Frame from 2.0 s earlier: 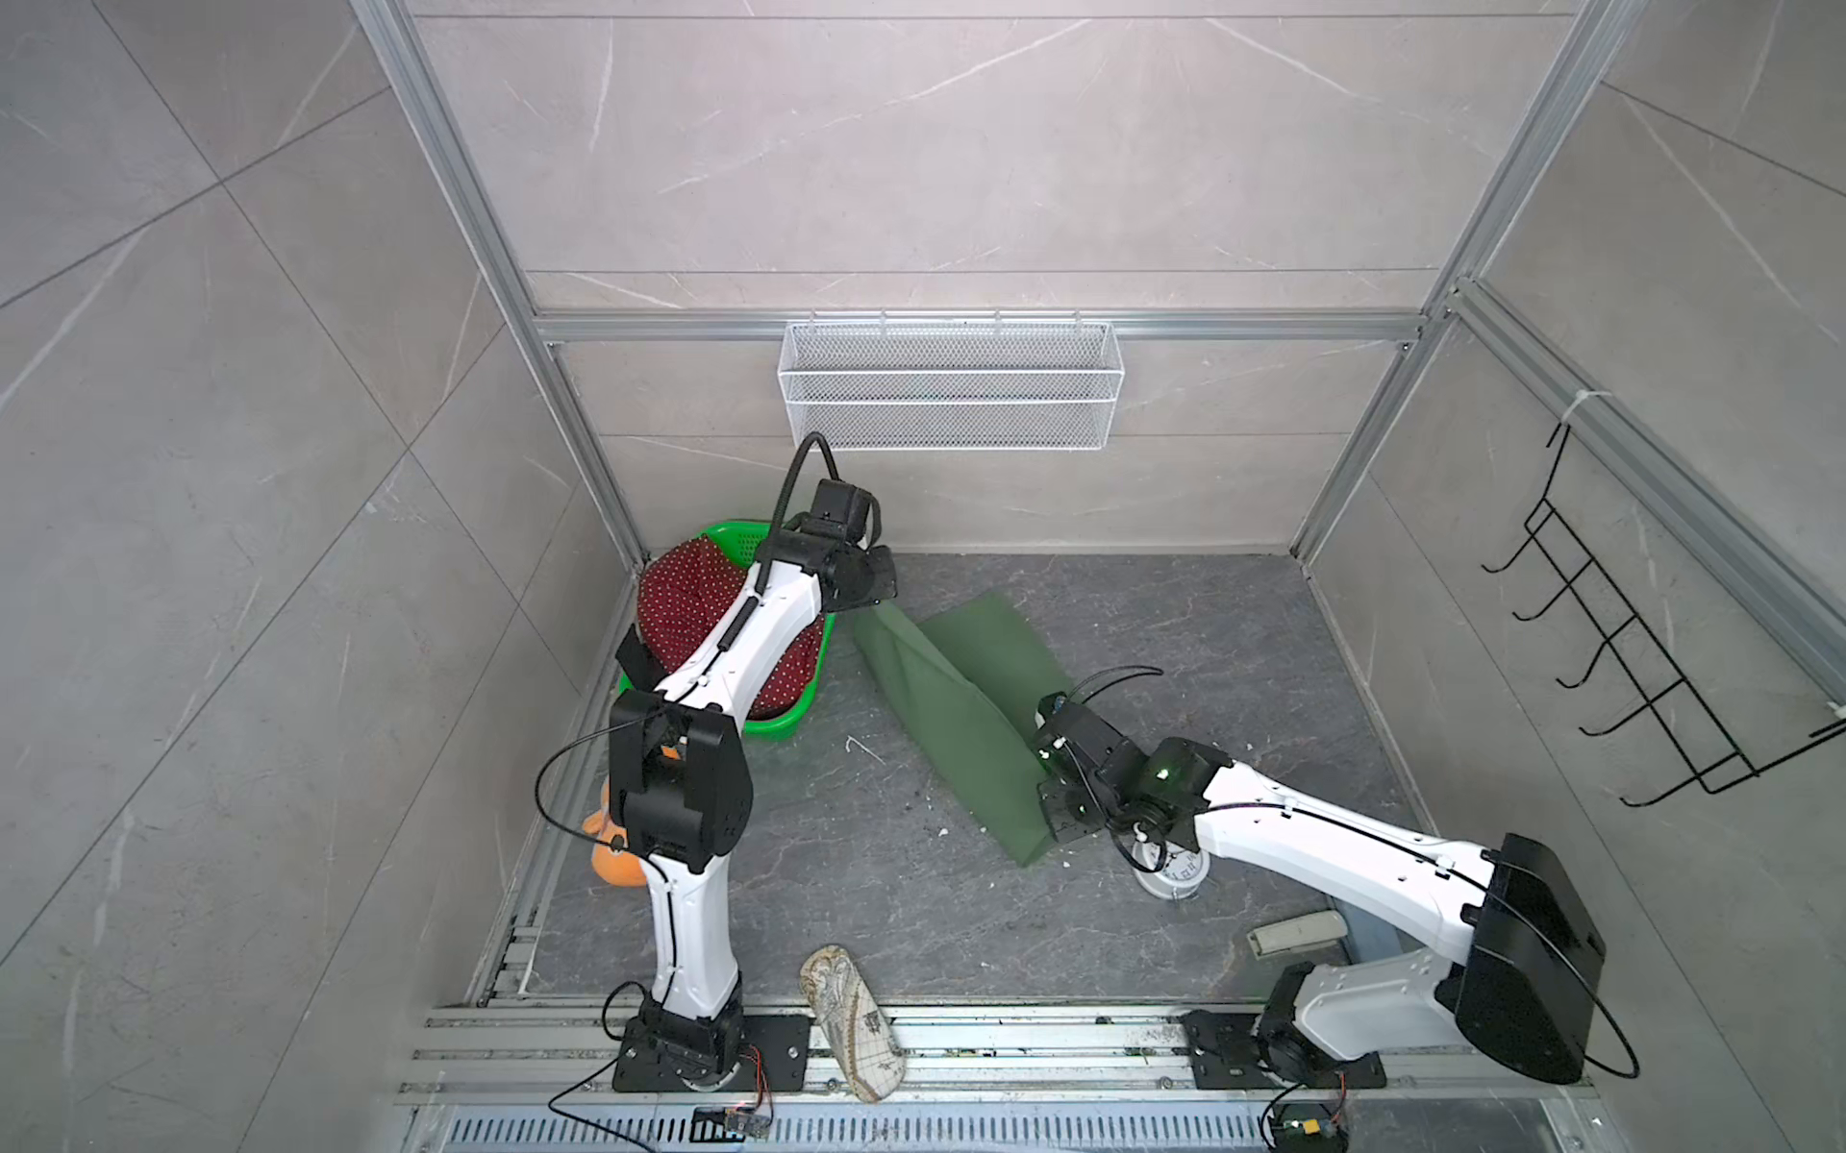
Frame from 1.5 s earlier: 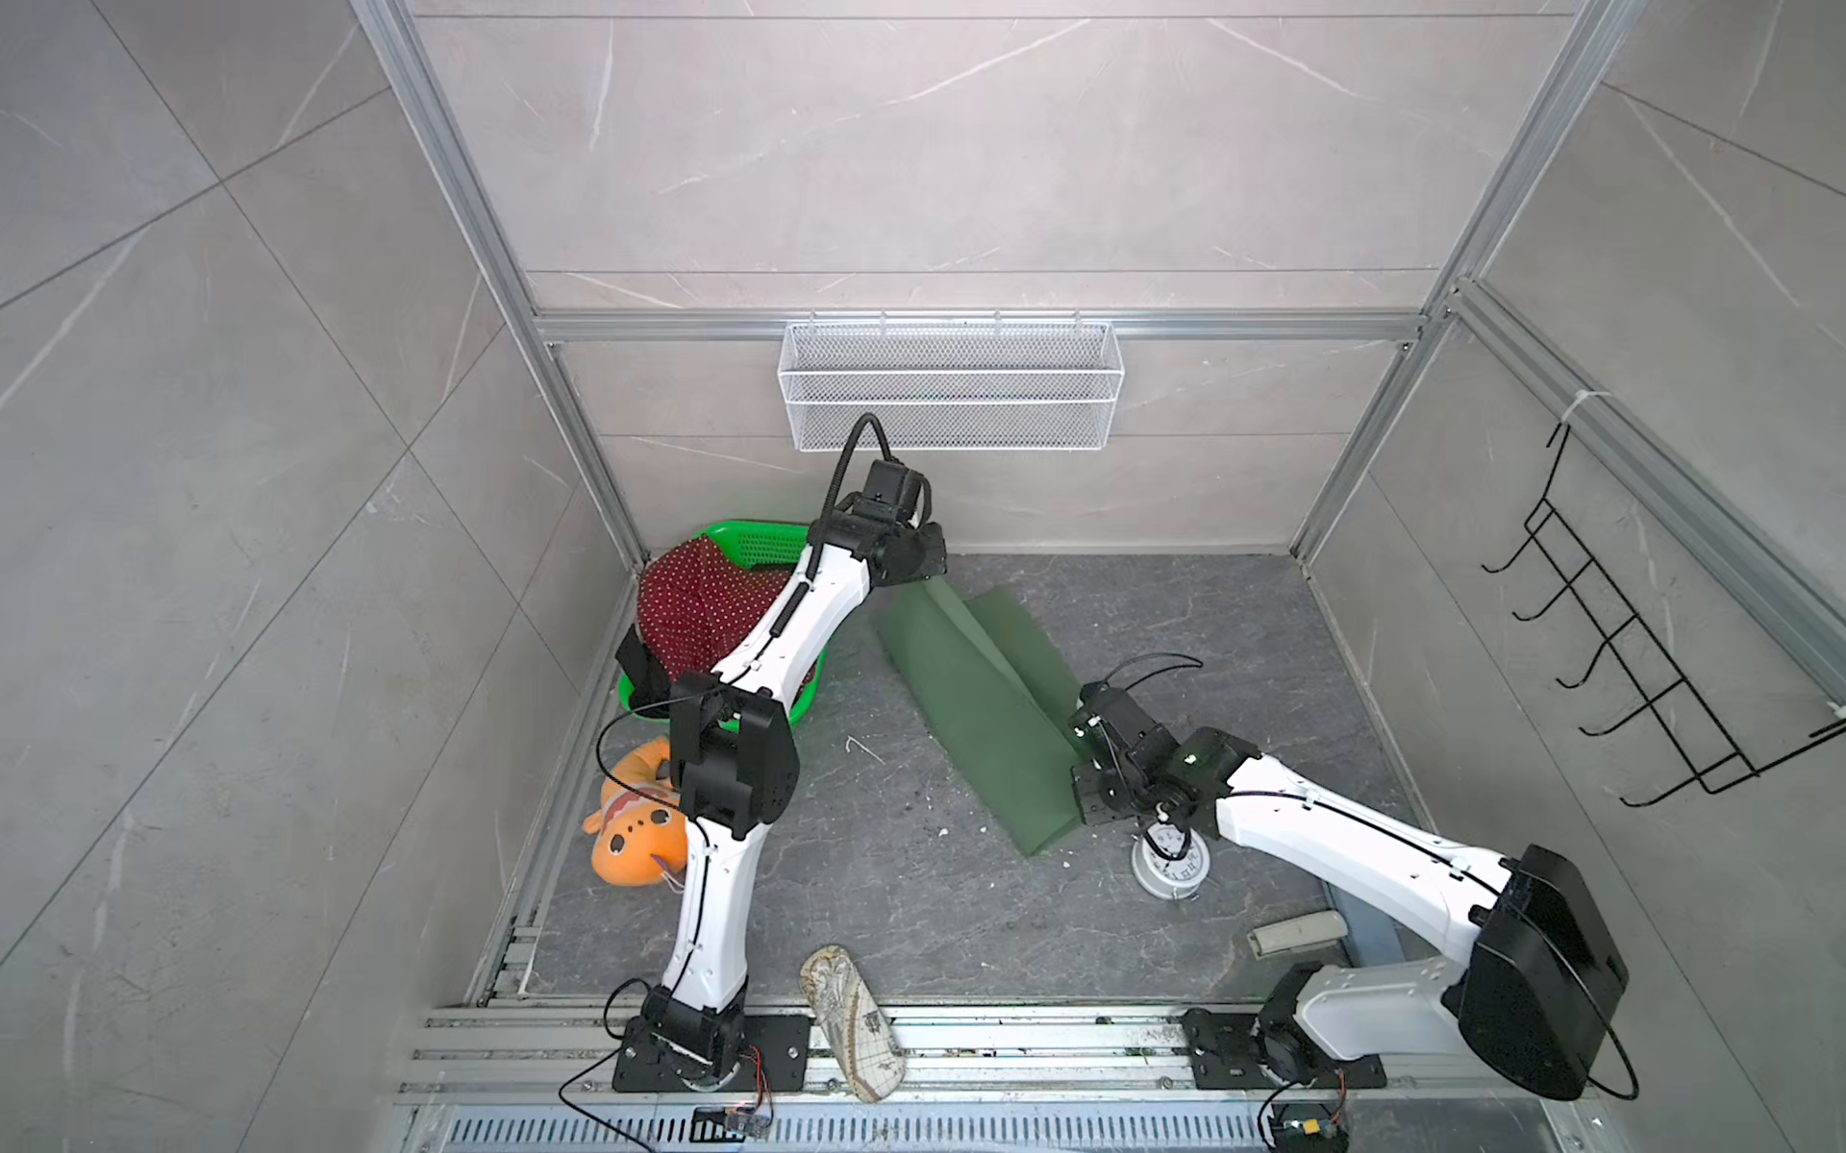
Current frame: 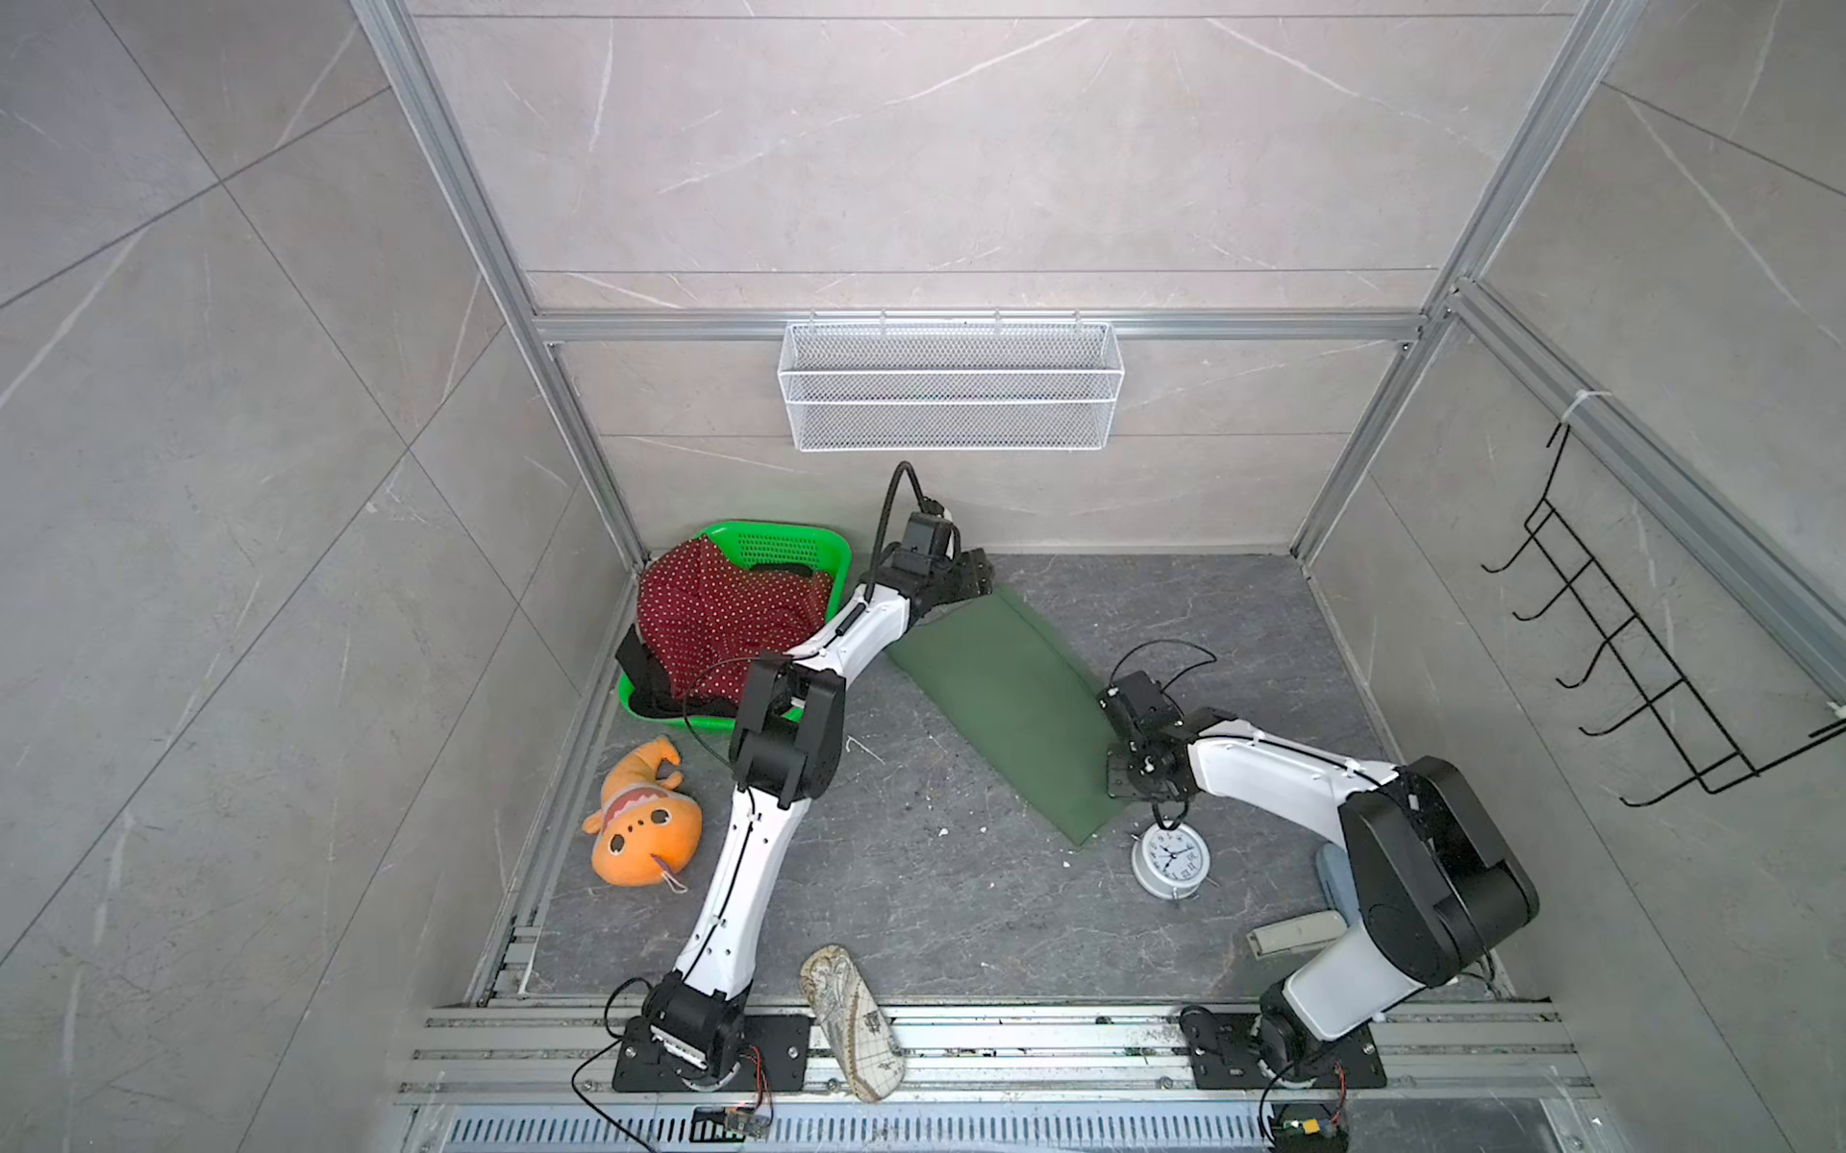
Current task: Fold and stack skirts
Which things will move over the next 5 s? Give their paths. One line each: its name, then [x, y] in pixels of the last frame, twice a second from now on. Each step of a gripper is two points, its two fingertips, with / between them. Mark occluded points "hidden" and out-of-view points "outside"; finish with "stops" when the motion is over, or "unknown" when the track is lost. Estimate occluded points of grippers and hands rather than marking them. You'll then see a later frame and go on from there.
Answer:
green skirt: [1015, 706] [1024, 706] [1024, 706] [1024, 706] [1014, 687] [1005, 668] stops
robot's left gripper: [954, 582]/[994, 571] [940, 608]/[993, 596] [939, 603]/[995, 603] [948, 629]/[1004, 639] [953, 649]/[1008, 674] [1024, 673]/[1054, 736] [1077, 718]/[1080, 782] [1110, 729]/[1105, 776] [1111, 742]/[1109, 756] [1117, 737]/[1117, 749] [1125, 729]/[1126, 740]
robot's right gripper: [1138, 780]/[1141, 780] [1143, 752]/[1160, 755] [1134, 746]/[1170, 753] [1134, 764]/[1165, 770] [1133, 738]/[1163, 744] [1125, 691]/[1159, 695] [1138, 666]/[1174, 680] [1145, 665]/[1179, 685] [1140, 690]/[1174, 711] [1140, 696]/[1185, 730] [1123, 701]/[1160, 739]

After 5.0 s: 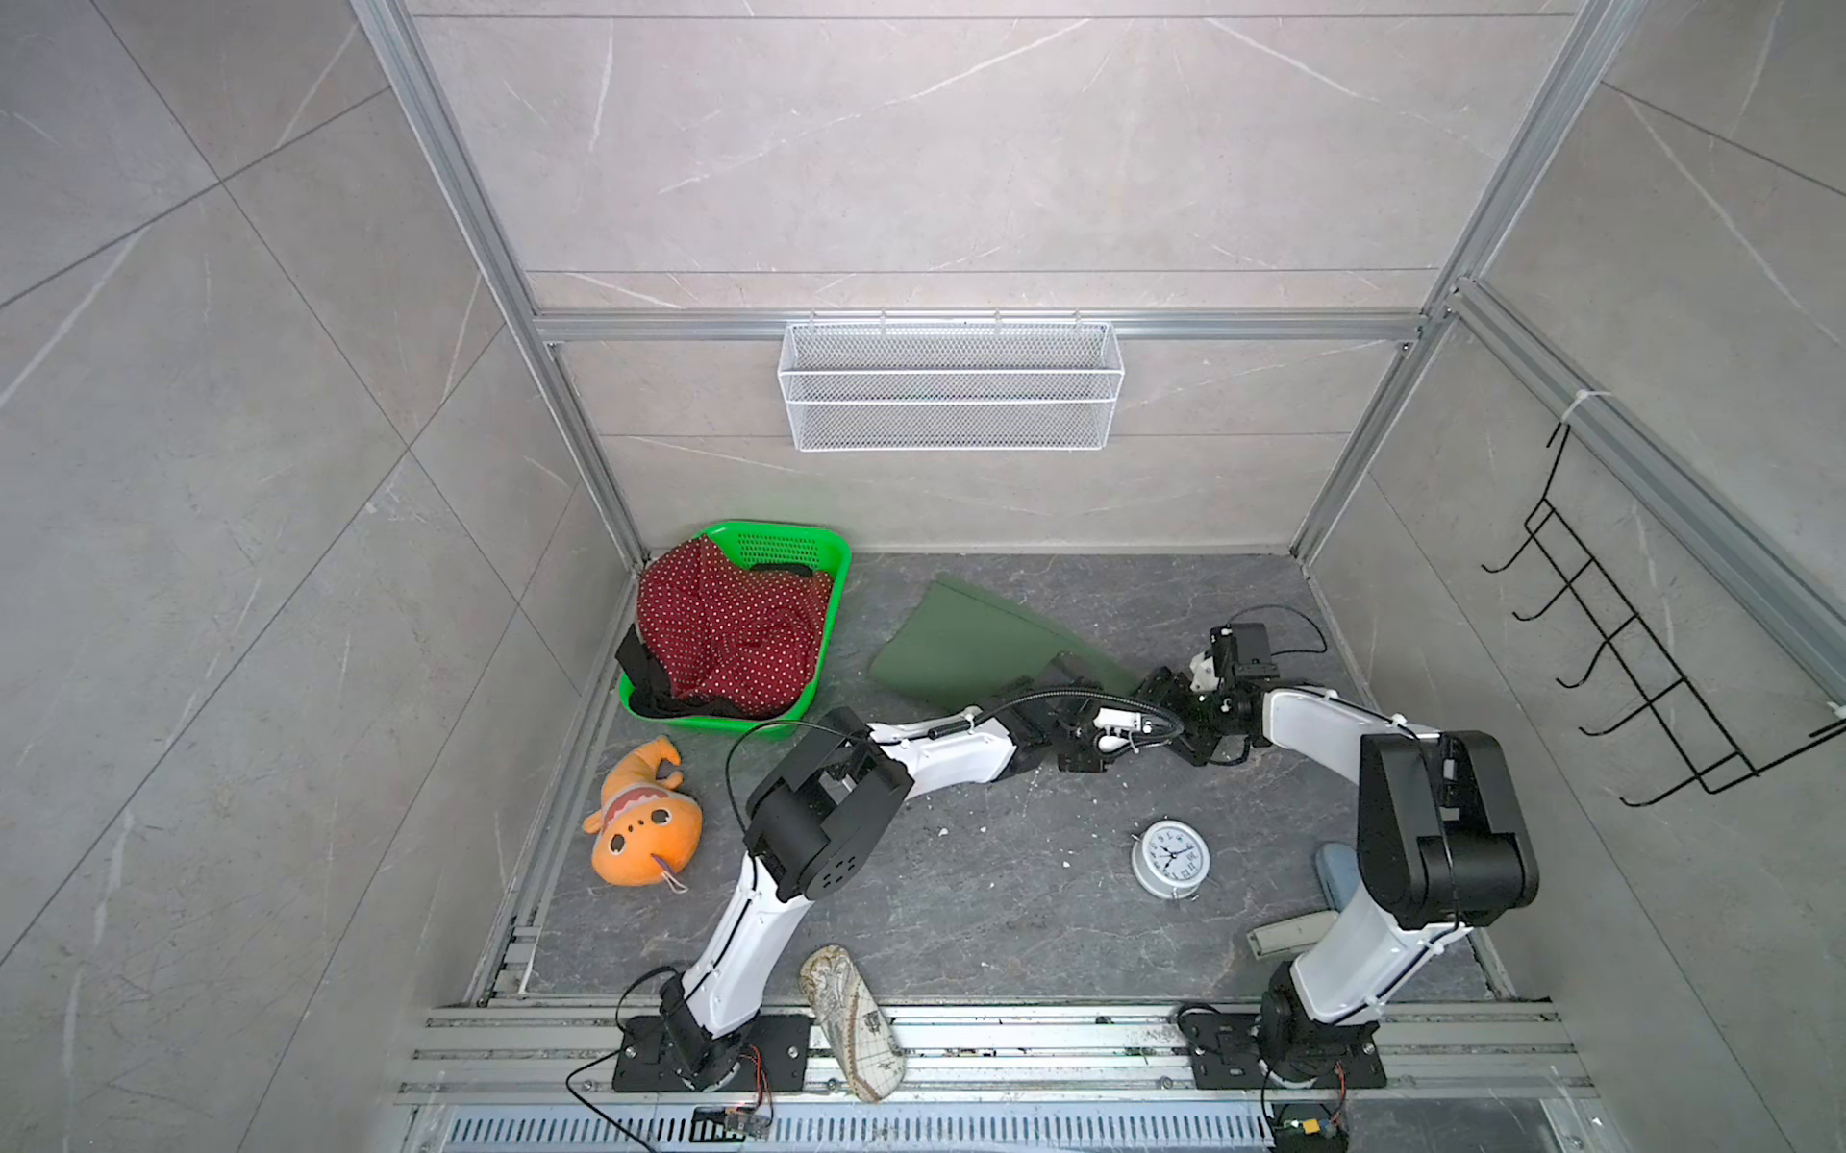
green skirt: [1001, 660] [1004, 660] [1004, 660] [1040, 687] [1046, 697] [1053, 706] [1073, 713] [1096, 718] [1068, 714] [1051, 710] [1044, 707]
robot's left gripper: [1125, 729]/[1126, 740] [1125, 730]/[1126, 741] [1121, 733]/[1125, 762] [1056, 655]/[1062, 659] [1084, 712]/[1084, 712] [1085, 727]/[1085, 727] [1028, 681]/[1028, 681] [994, 719]/[994, 719] stops
robot's right gripper: [1123, 701]/[1161, 739] [1120, 707]/[1143, 735] [1131, 722]/[1133, 725] [1153, 737]/[1155, 739] [1161, 737]/[1163, 739] [1175, 722]/[1178, 724] [1205, 726]/[1208, 727] [1205, 708]/[1209, 709] [1119, 681]/[1122, 682] [1045, 685]/[1048, 686] [1010, 692]/[1013, 693]

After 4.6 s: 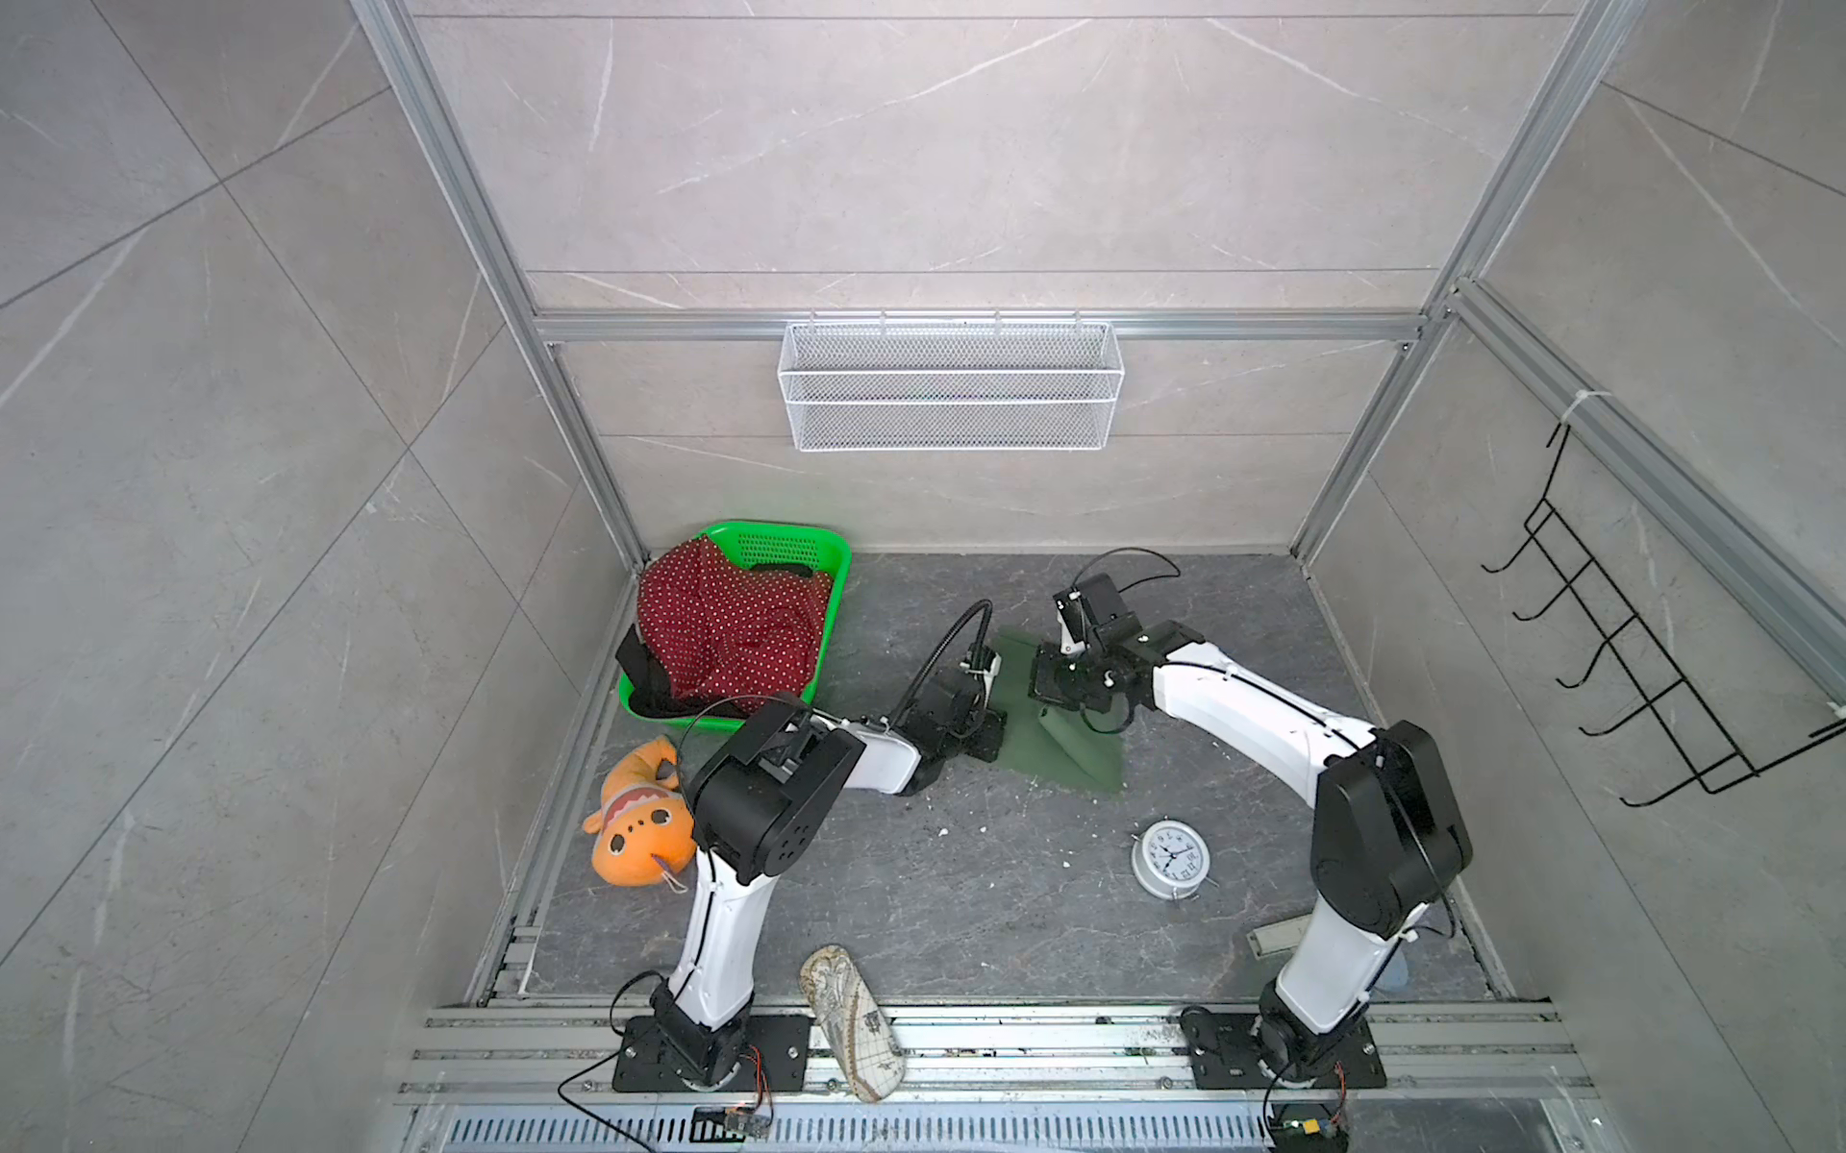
robot's left gripper: [998, 717]/[998, 717] [999, 716]/[999, 716] [986, 723]/[986, 723] [981, 712]/[981, 712] [987, 723]/[1010, 730] [992, 748]/[1029, 751] [1007, 740]/[1018, 741] [1011, 741]/[1012, 741] [1004, 720]/[1004, 720] [977, 735]/[977, 736] [967, 730]/[978, 735]
robot's right gripper: [1036, 686]/[1039, 687] [1007, 696]/[1010, 697] [1001, 710]/[1005, 711] [982, 693]/[1014, 701] [1051, 659]/[1084, 670] [1054, 700]/[1089, 708] [1058, 691]/[1093, 701] [1053, 666]/[1080, 678] [1058, 666]/[1083, 681] [1059, 657]/[1084, 672] [1061, 642]/[1085, 657]

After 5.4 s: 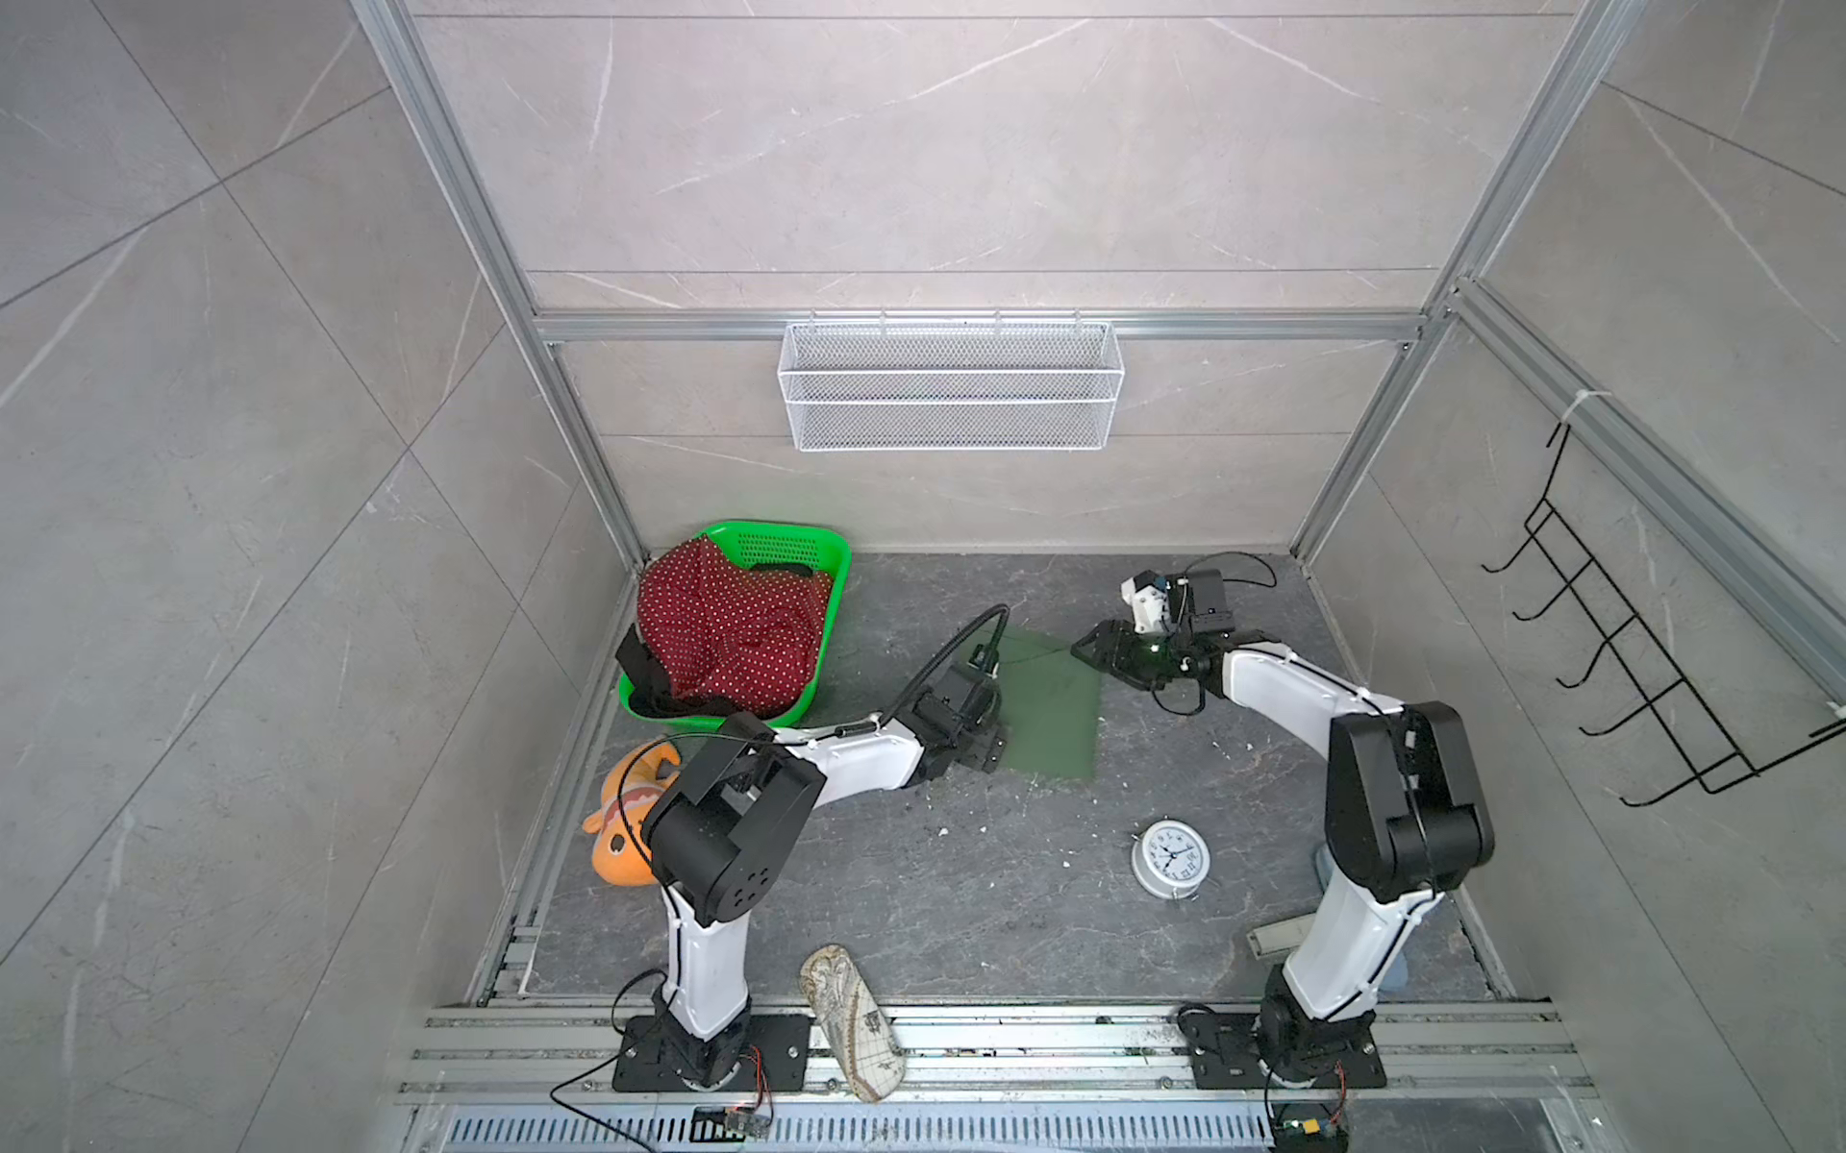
green skirt: [1035, 706] [1022, 706] [1018, 705] [1025, 703] [1085, 683] [1124, 664] [1138, 660] [1135, 660] [1141, 644] [1150, 625] [1158, 617]
robot's left gripper: [944, 712]/[996, 735] [870, 665]/[937, 668] [832, 683]/[902, 681] [828, 687]/[897, 685] [817, 683]/[887, 679] [805, 684]/[877, 681] [795, 683]/[868, 679] [795, 688]/[867, 685] [792, 693]/[864, 690] stops
robot's right gripper: [1071, 651]/[1097, 663] [1002, 718]/[1036, 703] [960, 748]/[996, 724] [963, 744]/[1001, 727] [1024, 710]/[1061, 694] [1067, 672]/[1098, 648] [1076, 675]/[1109, 647] [1074, 668]/[1124, 643] [1126, 692]/[1181, 683] [1141, 689]/[1193, 689] [1164, 666]/[1215, 656]

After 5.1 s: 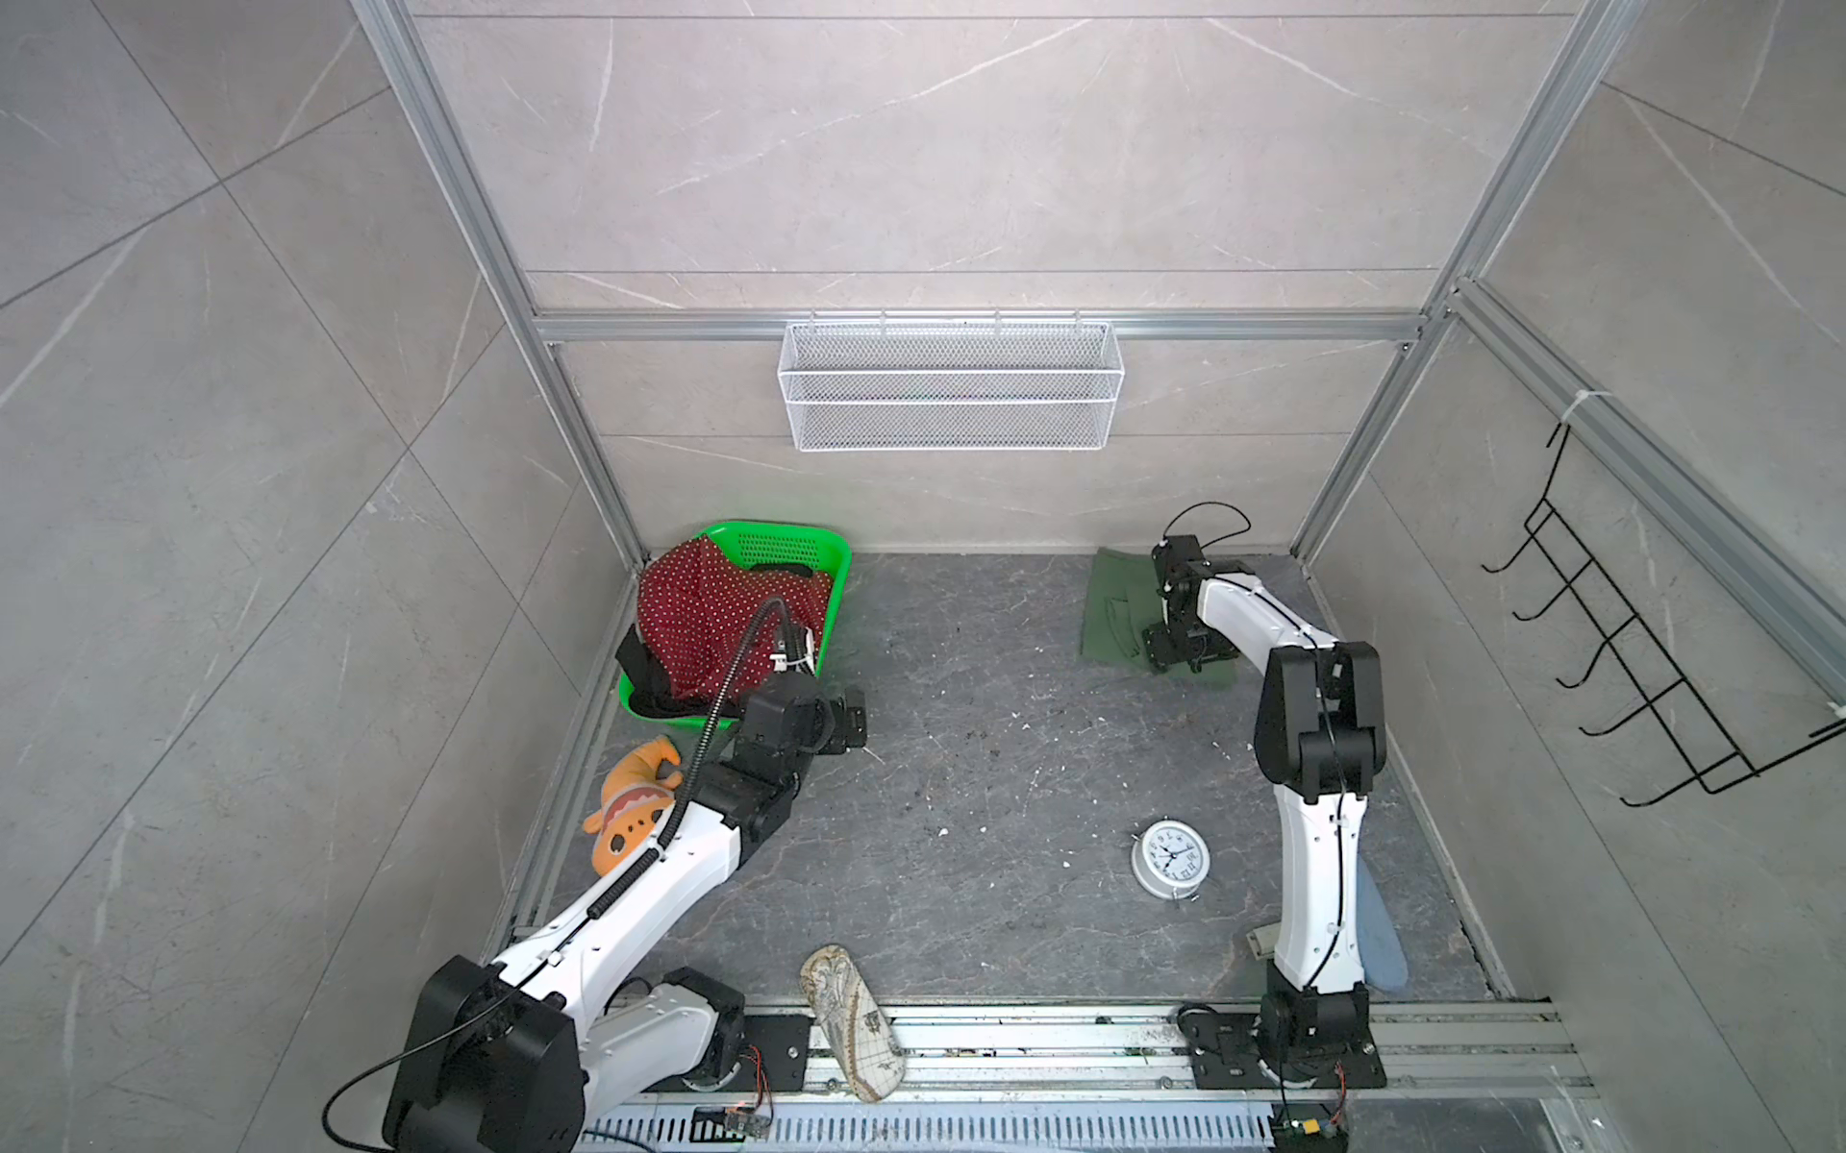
red polka-dot skirt: [727, 626] [727, 626] [727, 626] [727, 626] [727, 626] [727, 626] [733, 611] [854, 630] [925, 672] [946, 726] [949, 747]
robot's left gripper: [778, 692]/[851, 690] [778, 687]/[852, 687] [766, 669]/[841, 665] [713, 642]/[784, 625] [748, 666]/[806, 653] [785, 665]/[786, 665] [786, 612]/[788, 612] [874, 569]/[876, 570] [980, 615]/[981, 617] [1019, 717]/[1020, 717] [1044, 750]/[1045, 751]
robot's right gripper: [1166, 669]/[1217, 657] [1181, 691]/[1232, 678] [1163, 620]/[1218, 622] [1115, 649]/[1166, 656] [1092, 664]/[1142, 668] [1090, 666]/[1140, 669] [1087, 664]/[1137, 667] [1083, 667]/[1133, 671] [1084, 669]/[1133, 674] [1093, 666]/[1142, 670] [1108, 695]/[1152, 699]

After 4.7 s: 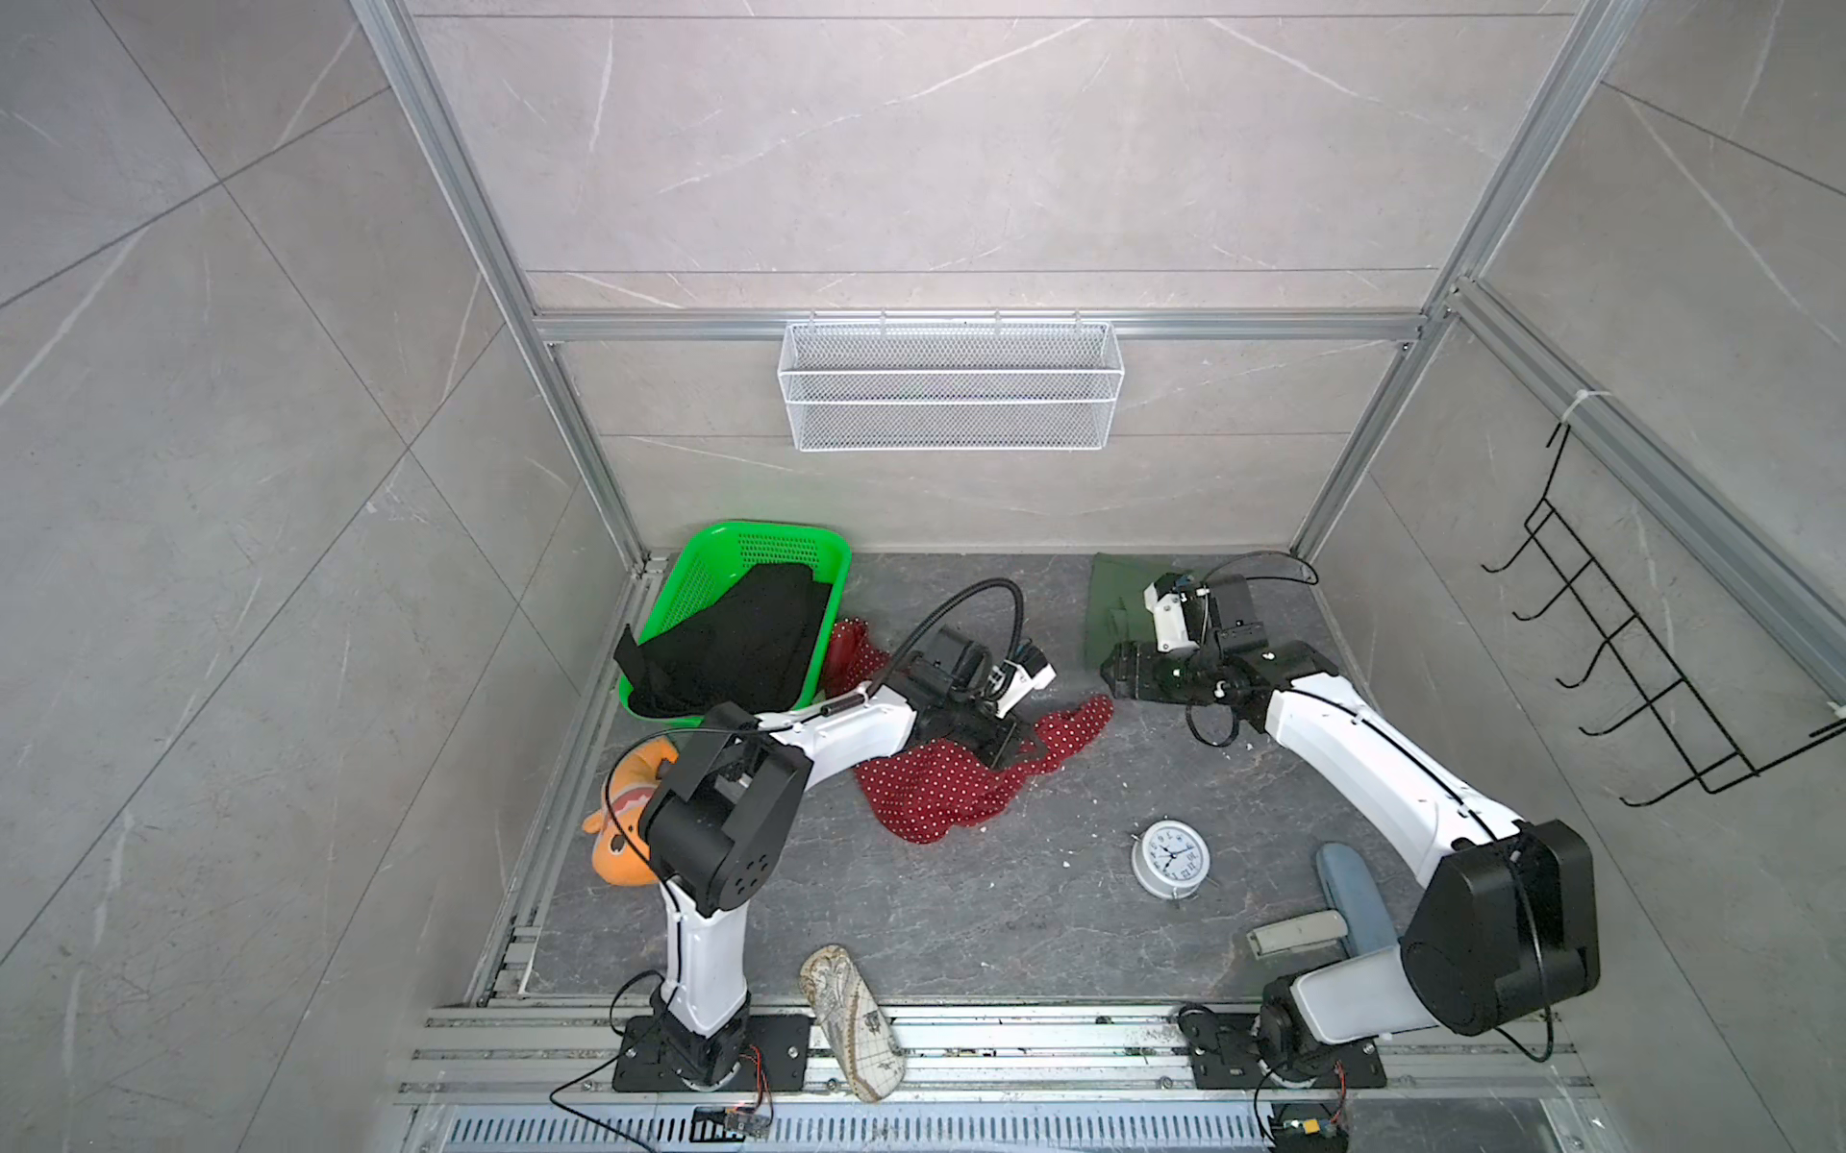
red polka-dot skirt: [949, 747] [949, 747] [949, 747] [966, 735] [1027, 718] [1041, 718] [1041, 715] [1056, 692] [1040, 673] [1025, 653] [1010, 634]
robot's left gripper: [1041, 751]/[1042, 751] [1042, 748]/[1043, 749] [1046, 731]/[1047, 732] [1017, 702]/[1034, 717] [956, 710]/[1005, 755] [1005, 781]/[1044, 840] [1022, 801]/[1034, 818] [979, 719]/[980, 719] [885, 598]/[886, 598] [867, 504]/[868, 504] [872, 542]/[873, 543]
robot's right gripper: [1103, 671]/[1153, 675] [1102, 716]/[1146, 722] [1066, 699]/[1092, 709] [1090, 642]/[1092, 643] [1142, 636]/[1145, 636] [1148, 639]/[1151, 639] [1150, 639]/[1153, 639] [1170, 619]/[1173, 619] [1184, 609]/[1187, 609] [1197, 562]/[1200, 562] [1170, 621]/[1172, 621]

